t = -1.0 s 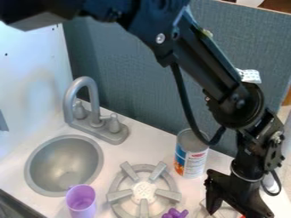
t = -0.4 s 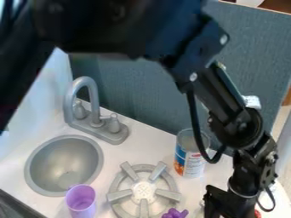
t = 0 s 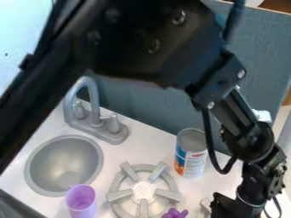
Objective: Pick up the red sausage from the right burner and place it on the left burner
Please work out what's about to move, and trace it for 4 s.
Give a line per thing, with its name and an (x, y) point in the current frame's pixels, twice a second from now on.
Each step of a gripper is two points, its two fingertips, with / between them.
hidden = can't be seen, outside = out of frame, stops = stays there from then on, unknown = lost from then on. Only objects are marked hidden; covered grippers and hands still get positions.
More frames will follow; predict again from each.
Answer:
red sausage: hidden hidden hidden (169, 210) (137, 190) (128, 187) (133, 192) (136, 193) (136, 193)
black robot gripper: outside outside outside (160, 206)/(183, 214) (128, 189)/(149, 196) (118, 187)/(139, 194) (122, 194)/(144, 200) (122, 195)/(151, 200) (121, 190)/(152, 196)

